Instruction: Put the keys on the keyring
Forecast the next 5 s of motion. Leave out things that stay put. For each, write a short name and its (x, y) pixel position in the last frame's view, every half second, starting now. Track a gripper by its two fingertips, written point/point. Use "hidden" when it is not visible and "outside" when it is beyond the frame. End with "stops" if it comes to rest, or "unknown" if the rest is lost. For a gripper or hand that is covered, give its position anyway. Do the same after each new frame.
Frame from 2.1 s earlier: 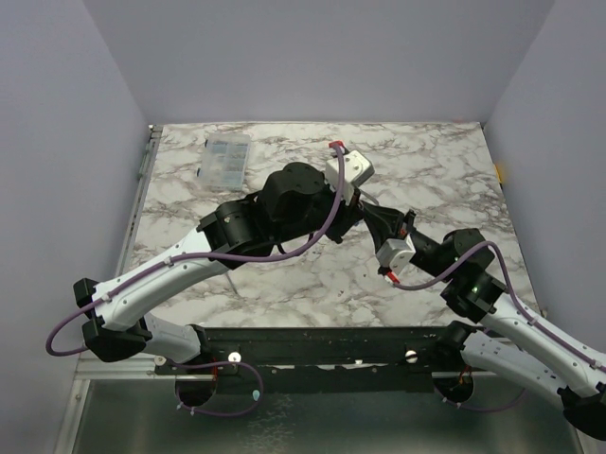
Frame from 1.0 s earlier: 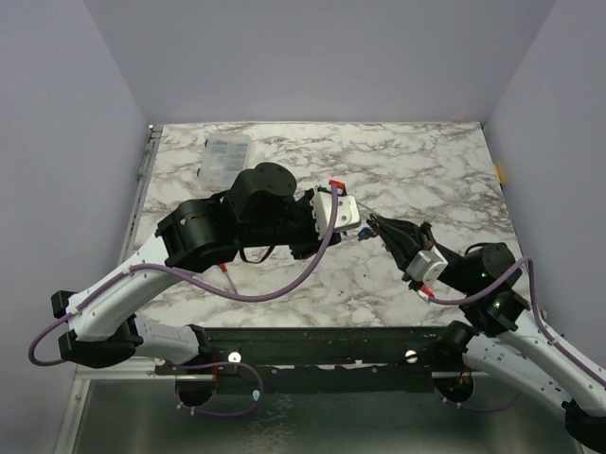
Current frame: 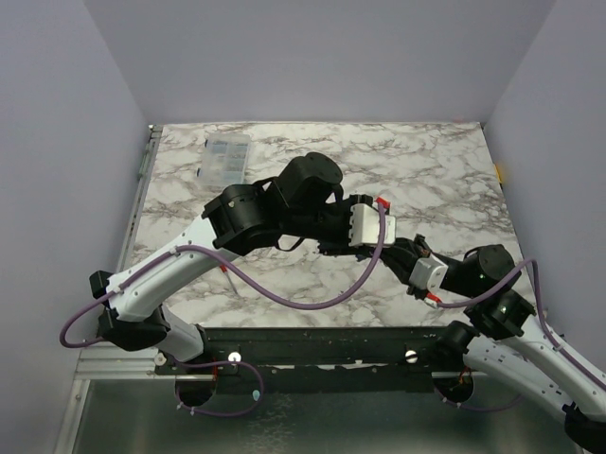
metal key holder plate with rings: hidden hidden hidden hidden (340, 254) (349, 263) (360, 264) (356, 265) (352, 265) (348, 259) (344, 254)
blue-headed key: hidden (359, 258) hidden hidden (358, 264) (355, 266) hidden hidden hidden hidden (354, 242)
black-headed key: hidden hidden hidden (336, 258) (338, 264) (347, 272) (358, 276) (358, 279) (358, 281) (360, 277) (361, 273)
robot's left gripper: (368, 227)/(366, 247) (369, 228)/(367, 245) (369, 236)/(367, 250) (366, 246)/(366, 246) (366, 248)/(366, 248) (365, 248)/(365, 248) (362, 249)/(362, 249) (357, 246)/(357, 246) (351, 242)/(351, 242) (354, 237)/(354, 237) (351, 236)/(351, 236)
robot's right gripper: (363, 240)/(363, 239) (361, 243)/(361, 242) (360, 245)/(360, 244) (360, 245)/(360, 244) (358, 250)/(361, 241) (359, 250)/(364, 234) (366, 251)/(374, 232) (373, 251)/(383, 232) (374, 246)/(383, 231) (355, 243)/(361, 233) (356, 235)/(357, 234)

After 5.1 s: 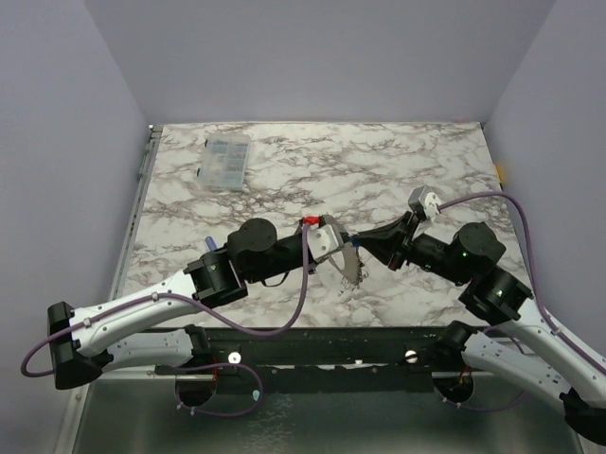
metal key holder plate with rings: (344, 253) (339, 253) (341, 253) (347, 255) (349, 256) (347, 260) (345, 261) (347, 264) (344, 263) stops
blue-headed key: (354, 242) (351, 241) (352, 243) (354, 245) (355, 248) (356, 252) (355, 259) (357, 257) (356, 258) stops
black-headed key: (362, 272) (355, 270) (346, 268) (353, 272) (359, 277) (356, 278) (353, 283) (355, 282) (352, 282) stops
robot's left gripper: (350, 236)/(350, 236) (348, 237)/(348, 237) (350, 240)/(350, 240) (351, 243)/(351, 243) (353, 244)/(353, 244) (350, 246)/(350, 246) (350, 246)/(350, 246) (351, 250)/(351, 250) (351, 250)/(351, 250) (349, 252)/(349, 252) (347, 254)/(347, 254)
robot's right gripper: (356, 235)/(356, 234) (350, 242)/(355, 232) (348, 246)/(352, 233) (349, 247)/(351, 239) (349, 258)/(354, 236) (356, 258)/(360, 237) (350, 257)/(353, 240) (351, 248)/(352, 246) (349, 249)/(350, 246) (348, 249)/(348, 249) (346, 257)/(347, 242)

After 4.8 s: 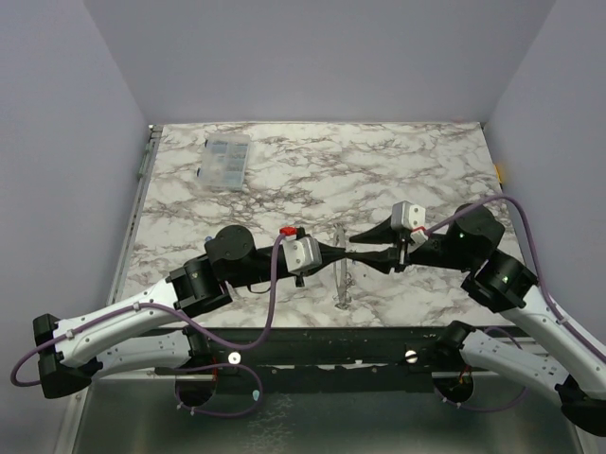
black-headed key: (348, 282) (347, 284) (347, 293) (354, 296) (354, 294) (350, 297) (353, 293) (355, 292) (353, 285) (349, 281) (345, 279)
robot's left gripper: (348, 254)/(348, 254) (347, 254)/(347, 254) (345, 252)/(346, 259) (336, 243)/(342, 267) (348, 248)/(352, 265) (349, 255)/(351, 266) (352, 262)/(352, 263) (353, 261)/(353, 261) (346, 257)/(346, 257) (347, 253)/(347, 253) (346, 251)/(346, 251)
robot's right gripper: (346, 256)/(348, 241) (345, 254)/(346, 253) (345, 256)/(345, 256) (348, 261)/(348, 261) (350, 260)/(350, 260) (350, 260)/(350, 260) (351, 259)/(351, 259) (353, 263)/(355, 250) (354, 265)/(356, 248) (348, 262)/(350, 250) (348, 253)/(348, 251)

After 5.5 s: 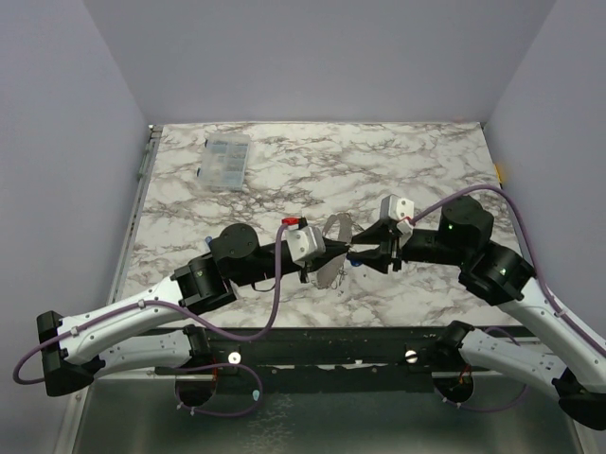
metal key holder plate with rings: (334, 251) (335, 250) (341, 253) (338, 263) (338, 267) (339, 267) (342, 264) (340, 263) stops
black-headed key: (341, 276) (339, 272) (343, 280) (347, 287) (346, 292) (347, 294) (350, 285) (346, 283) stops
robot's left gripper: (349, 248)/(349, 248) (354, 248)/(354, 248) (357, 254)/(357, 254) (357, 258)/(358, 266) (355, 251)/(357, 267) (352, 244)/(356, 272) (348, 236)/(354, 254) (348, 241)/(352, 253) (346, 250)/(348, 256) (343, 240)/(349, 258) (348, 241)/(352, 253)
robot's right gripper: (346, 256)/(348, 241) (346, 254)/(347, 247) (350, 256)/(350, 255) (351, 265)/(351, 263) (350, 264)/(350, 263) (347, 262)/(347, 261) (347, 255)/(347, 254) stops

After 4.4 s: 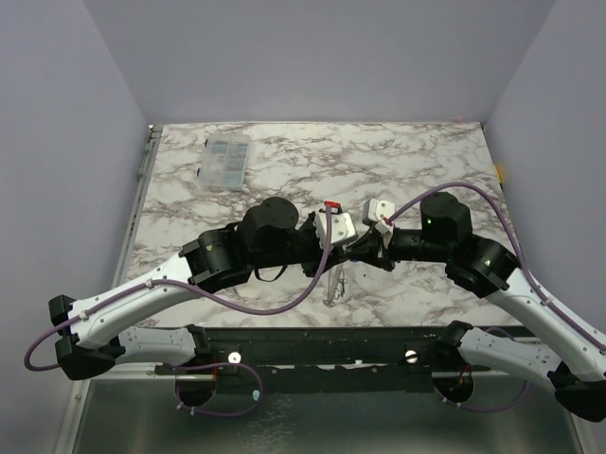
metal key holder plate with rings: (336, 264) (337, 262) (336, 266) (339, 263) (345, 266) (342, 265) (335, 259) (332, 258) (334, 254) (336, 250) (339, 253)
black-headed key: (342, 287) (345, 283) (344, 285) (347, 283) (351, 282) (355, 282) (352, 285) (339, 279) (334, 275) (330, 266) (335, 270)
robot's left gripper: (344, 241)/(349, 258) (347, 241)/(351, 254) (351, 243)/(354, 254) (356, 252)/(356, 252) (351, 251)/(351, 251) (347, 248)/(347, 248) (343, 244)/(343, 244) (346, 238)/(346, 238) (347, 236)/(347, 236) (349, 233)/(349, 233) (350, 230)/(350, 230)
robot's right gripper: (345, 253)/(345, 251) (344, 251)/(344, 250) (344, 253)/(344, 251) (348, 253)/(348, 252) (351, 255)/(353, 244) (349, 254)/(350, 243) (346, 250)/(346, 248) (343, 249)/(343, 248) (342, 245)/(342, 245) (345, 239)/(345, 239) (359, 254)/(362, 236)

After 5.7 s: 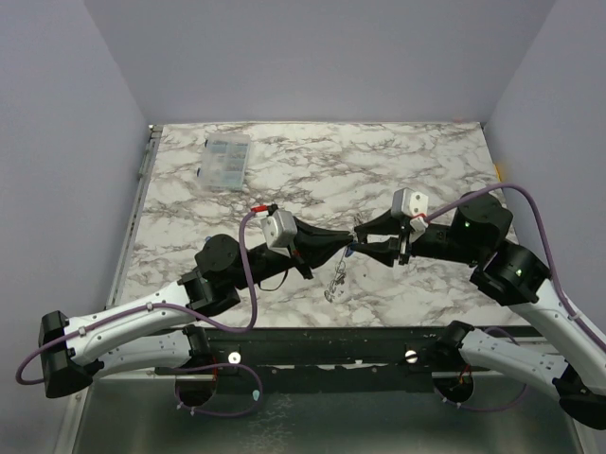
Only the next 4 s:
metal key holder plate with rings: (344, 258) (339, 263) (333, 269) (335, 275) (337, 277) (340, 278) (344, 278) stops
black-headed key: (341, 275) (344, 283) (347, 290) (349, 295) (349, 298) (351, 295) stops
robot's left gripper: (353, 236)/(353, 236) (360, 242)/(360, 242) (361, 248)/(361, 248) (363, 255)/(363, 255) (362, 256)/(362, 256) (357, 245)/(361, 265) (357, 244)/(360, 259) (361, 246)/(363, 259) (365, 257)/(365, 259)
robot's right gripper: (350, 246)/(353, 230) (348, 248)/(349, 241) (350, 254)/(351, 246) (347, 262)/(347, 254) (349, 261)/(349, 260) (352, 259)/(352, 258) (356, 263)/(356, 262) stops

